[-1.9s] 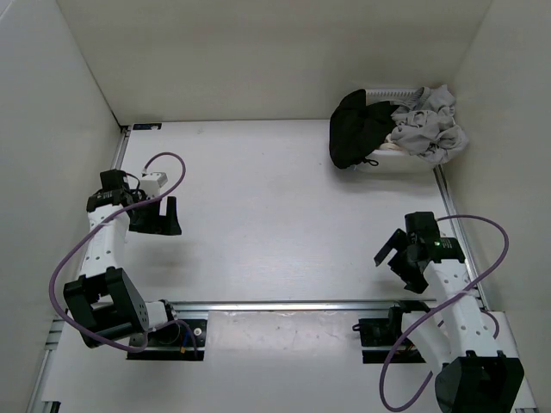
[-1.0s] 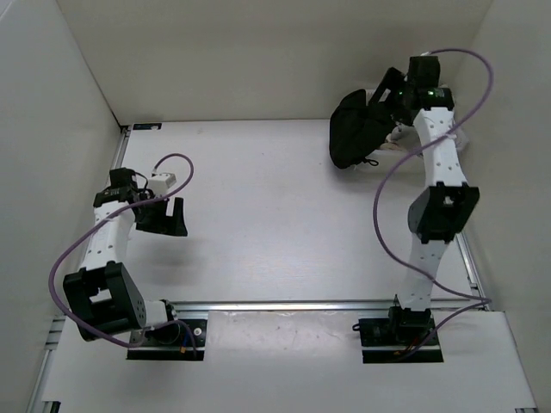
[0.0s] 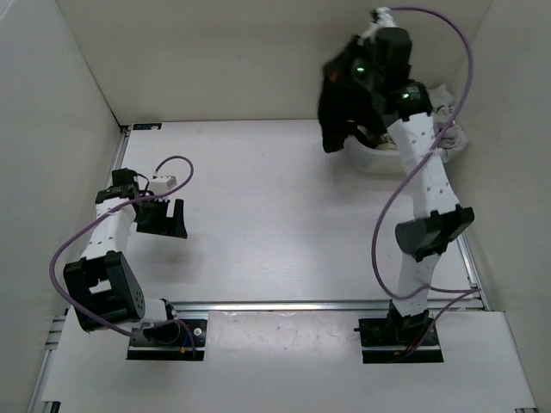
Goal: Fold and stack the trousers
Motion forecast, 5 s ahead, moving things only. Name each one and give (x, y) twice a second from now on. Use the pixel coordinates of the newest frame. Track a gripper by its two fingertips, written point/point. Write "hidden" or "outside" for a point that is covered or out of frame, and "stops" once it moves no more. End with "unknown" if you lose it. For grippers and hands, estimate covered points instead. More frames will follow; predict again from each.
black trousers: (349, 99) (318, 135) (287, 172) (256, 208) (253, 209) (254, 204) (287, 213) (283, 217) (280, 216) stops
robot's left gripper: (163, 232)/(186, 235) (149, 217)/(174, 219) (125, 202)/(154, 208) (142, 258)/(161, 275) (165, 274)/(171, 280) (158, 247)/(158, 247) (89, 159)/(89, 159) (130, 135)/(140, 140) (135, 185)/(159, 196) (169, 239)/(188, 250) (181, 232)/(181, 232)
robot's right gripper: (322, 67)/(322, 67) (238, 115)/(238, 115) (320, 177)/(339, 181) (341, 230)/(363, 235) (335, 210)/(350, 216) (341, 206)/(341, 206) (382, 182)/(382, 182) (359, 164)/(374, 170) (371, 208)/(398, 217) (377, 226)/(391, 232) (390, 212)/(390, 212)

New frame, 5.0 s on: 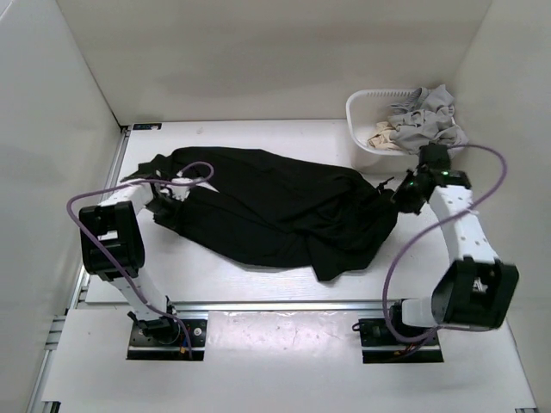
black trousers: (277, 213) (260, 208) (266, 221) (268, 225) (267, 225) (267, 227) (268, 215) (274, 218) (278, 221) stops
robot's left gripper: (179, 230)/(179, 230) (99, 205)/(99, 205) (103, 208)/(107, 209) (113, 225)/(118, 225) (98, 250)/(122, 247) (118, 246)/(118, 246) (94, 235)/(94, 235) (100, 230)/(100, 230) (128, 201)/(138, 201) (96, 207)/(112, 207) (114, 240)/(124, 238)
robot's right gripper: (392, 207)/(392, 207) (429, 215)/(429, 215) (415, 247)/(415, 247) (415, 247)/(415, 247) (415, 247)/(415, 247) (416, 249)/(416, 249) (439, 207)/(439, 207) (411, 244)/(411, 244) (413, 242)/(413, 242) (411, 247)/(411, 247) (411, 249)/(411, 249)

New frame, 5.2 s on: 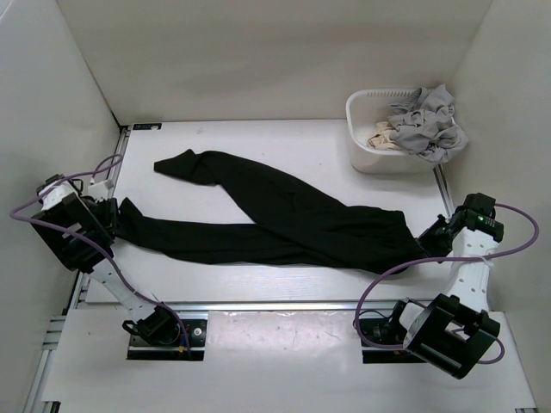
black trousers: (277, 222) (281, 206) (280, 192) (270, 192) (263, 194) (263, 194) (263, 196) (262, 201) (270, 237) (270, 242) (275, 245)
robot's left gripper: (114, 237)/(125, 234) (127, 233)/(127, 233) (108, 171)/(108, 171) (109, 224)/(109, 224) (123, 244)/(123, 244) (123, 249)/(123, 249) (122, 251)/(122, 251) (99, 236)/(99, 236) (109, 263)/(109, 263) (106, 269)/(107, 269) (95, 219)/(108, 221)
robot's right gripper: (411, 250)/(411, 250) (412, 251)/(412, 251) (459, 149)/(459, 149) (426, 231)/(426, 231) (371, 180)/(390, 191) (358, 162)/(377, 175) (370, 182)/(375, 186) (407, 187)/(407, 187) (421, 274)/(421, 274) (425, 282)/(428, 292) (437, 241)/(451, 265)

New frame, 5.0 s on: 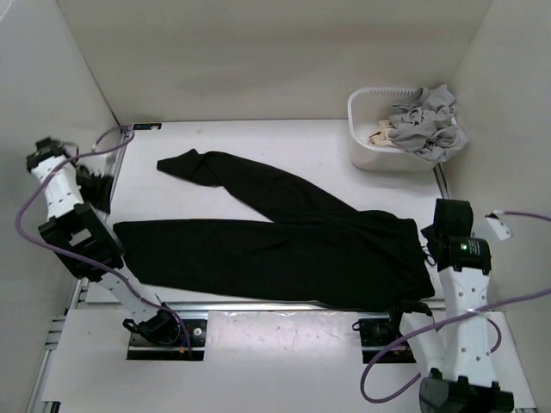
robot's left gripper: (96, 209)/(111, 212) (166, 160)/(185, 167) (178, 167)/(178, 167) (166, 178)/(166, 178) (163, 189)/(163, 189) (152, 172)/(152, 172) (143, 173)/(143, 173) (156, 220)/(156, 220) (158, 222)/(158, 222) (155, 215)/(155, 215) (144, 169)/(144, 169)
robot's right gripper: (436, 237)/(451, 261) (406, 214)/(423, 232) (404, 216)/(407, 219) (410, 217)/(416, 223) (401, 195)/(414, 208) (392, 220)/(392, 220) (413, 222)/(413, 222) (410, 235)/(422, 252) (401, 223)/(412, 237) (407, 234)/(407, 234) (430, 199)/(430, 199)

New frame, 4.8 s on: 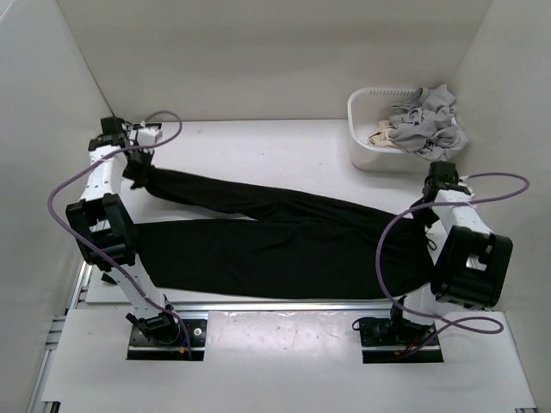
robot's left gripper: (147, 182)/(147, 182) (147, 187)/(147, 187) (147, 230)/(154, 232) (141, 223)/(150, 224) (137, 223)/(140, 223) (122, 207)/(134, 209) (132, 217)/(138, 216) (133, 197)/(133, 197) (117, 196)/(117, 196) (133, 252)/(136, 253) (124, 260)/(136, 263)
robot's right gripper: (419, 221)/(419, 221) (438, 207)/(438, 207) (429, 237)/(429, 237) (429, 235)/(429, 235) (435, 237)/(435, 237) (439, 219)/(439, 219) (440, 221)/(440, 221) (447, 211)/(447, 211) (453, 209)/(453, 209) (434, 244)/(434, 244) (438, 245)/(438, 245)

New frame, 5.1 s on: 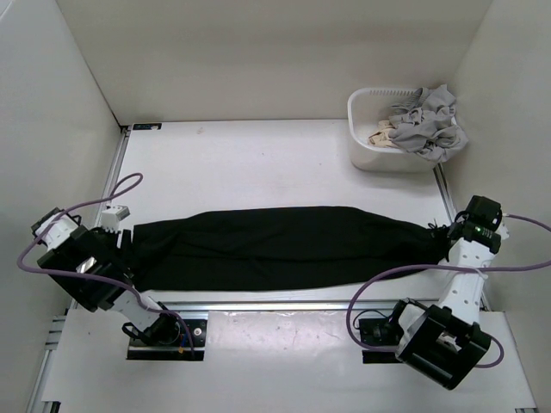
black trousers: (280, 250) (281, 250) (285, 255) (285, 256) (285, 256) (284, 256) (281, 237) (282, 218) stops
robot's left gripper: (127, 260)/(140, 263) (137, 260)/(137, 260) (116, 257)/(116, 257) (117, 273)/(126, 275) (114, 252)/(124, 256) (146, 224)/(152, 230) (158, 231)/(163, 233) (147, 197)/(159, 201) (115, 220)/(132, 221) (117, 237)/(131, 236) (131, 242)/(131, 242)
robot's right gripper: (437, 245)/(437, 245) (442, 242)/(442, 242) (452, 253)/(452, 253) (437, 267)/(446, 286) (428, 225)/(445, 241) (363, 253)/(374, 258) (361, 238)/(371, 244) (357, 196)/(373, 206) (413, 226)/(425, 248) (419, 220)/(426, 235) (417, 222)/(427, 238)

